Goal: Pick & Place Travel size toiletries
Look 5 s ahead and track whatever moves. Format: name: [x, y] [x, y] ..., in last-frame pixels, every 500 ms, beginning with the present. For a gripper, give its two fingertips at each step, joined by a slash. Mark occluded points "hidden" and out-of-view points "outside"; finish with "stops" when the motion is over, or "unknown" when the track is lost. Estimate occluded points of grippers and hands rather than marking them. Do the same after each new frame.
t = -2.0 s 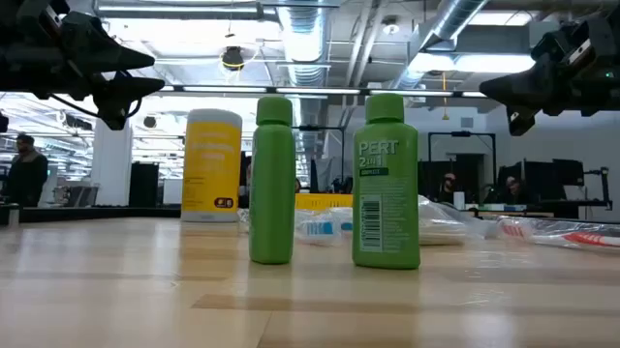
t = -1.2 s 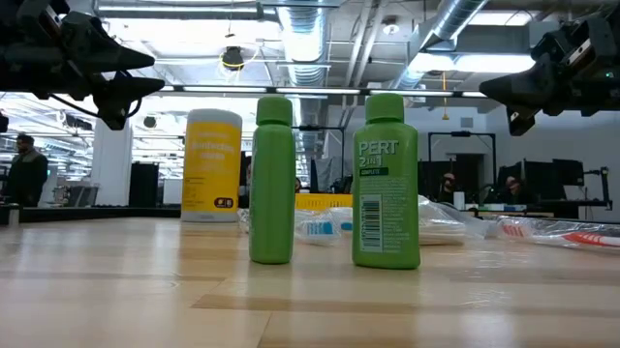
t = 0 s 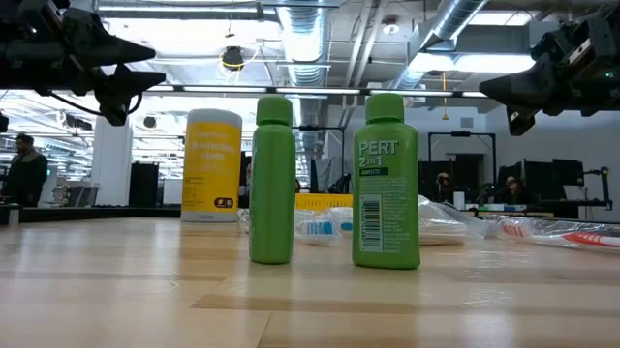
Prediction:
green shampoo bottle: hidden hidden hidden hidden hidden hidden hidden hidden hidden [455, 74] [368, 117]
robot's left gripper: [164, 76]/[155, 55] [162, 39]/[150, 14] [164, 38]/[152, 12] [165, 40]/[154, 14] stops
robot's right gripper: [478, 92]/[478, 92] [486, 36]/[486, 36] [463, 36]/[464, 36] [519, 24]/[511, 50] outside/[607, 73] outside outside outside outside [504, 27]/[497, 39] [354, 91]/[357, 93]

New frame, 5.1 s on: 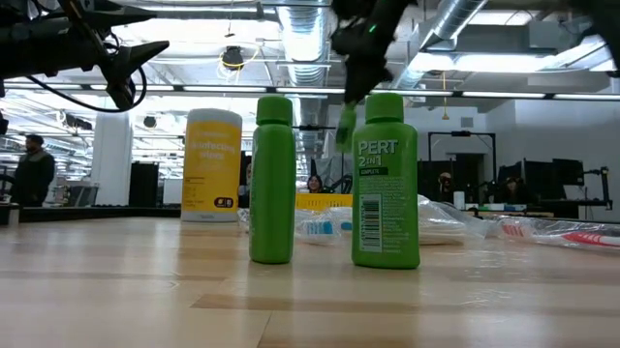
green shampoo bottle: [346, 128] [325, 171] [327, 189] [333, 191] stops
robot's right gripper: [343, 103]/[347, 105] [323, 155]/[327, 156] [324, 171]/[329, 172] [329, 173]/[333, 173] [328, 176]/[333, 177] [326, 182]/[332, 182] [320, 174]/[332, 175] [355, 89]/[365, 96] outside/[380, 14] outside/[362, 30] [378, 48]/[353, 83]

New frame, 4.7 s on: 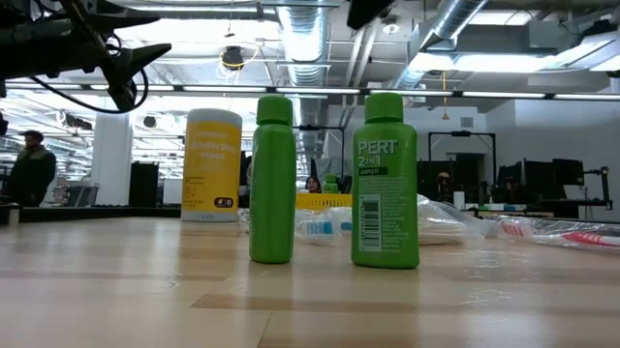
green shampoo bottle: [386, 183] [386, 183] [386, 183] [386, 183] [386, 183] [385, 182] [382, 157] [361, 123] [327, 126] [328, 128] [339, 147]
robot's right gripper: outside/[353, 26] [399, 104]/[368, 127] [392, 89]/[361, 115] [378, 91]/[353, 114] [376, 93]/[354, 114] [391, 114]/[369, 130] [384, 116]/[372, 125] [349, 65]/[345, 73] [321, 94]/[323, 97] [340, 108]/[344, 110] [336, 134]/[342, 136]

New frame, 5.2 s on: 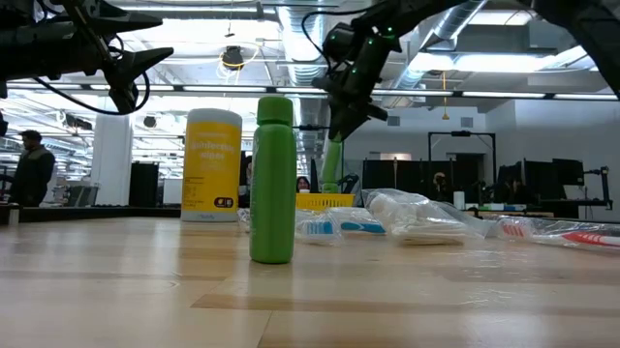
green shampoo bottle: [331, 159] [303, 151] [303, 183] [303, 187] [302, 192] stops
robot's right gripper: [330, 136]/[336, 139] [306, 125]/[311, 127] [303, 160]/[307, 160] [297, 172]/[301, 172] [299, 175]/[303, 175] [299, 176]/[304, 176] [298, 176]/[304, 176] [293, 151]/[303, 153] [293, 46]/[296, 60] outside/[292, 15] [294, 3]/[284, 43]

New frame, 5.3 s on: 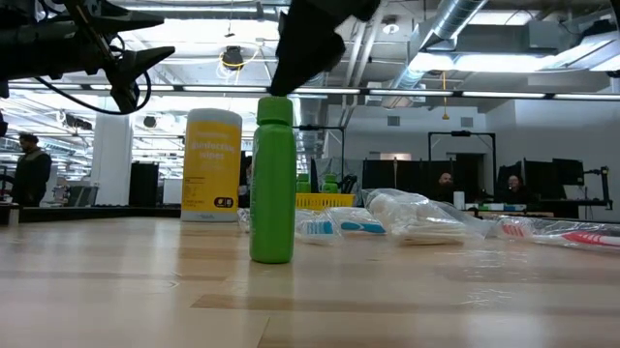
green shampoo bottle: [272, 181] [272, 181] [272, 181] [273, 181] [273, 182] [257, 117] [272, 117] [299, 133] [326, 148] [329, 160] [322, 157]
robot's right gripper: [282, 60]/[275, 93] [263, 52]/[257, 84] [257, 103]/[254, 126] [265, 113]/[261, 130] [268, 121]/[266, 128] [255, 61]/[254, 73] [265, 81]/[268, 87] [305, 112]/[311, 115] [324, 128]/[331, 130] [326, 140]/[333, 141] [318, 136]/[325, 137]

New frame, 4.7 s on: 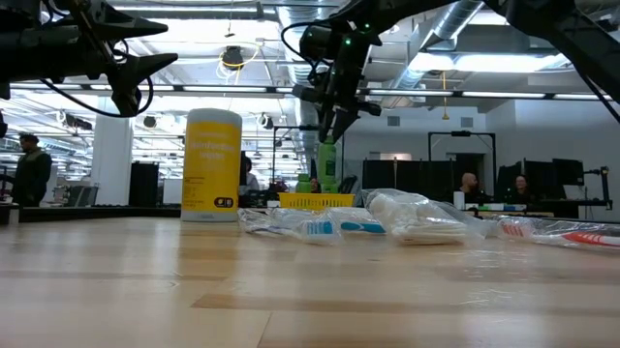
green shampoo bottle: [326, 162] [319, 154] [333, 133] [337, 135] [328, 160] [326, 170] [323, 178] [322, 183] [321, 188] stops
robot's right gripper: [322, 139]/[330, 140] [316, 130]/[322, 131] [339, 100]/[345, 102] [333, 115]/[339, 118] [325, 140]/[332, 142] [326, 145]/[333, 148] [323, 153]/[330, 155] [323, 152]/[330, 155] [317, 166]/[324, 168] stops

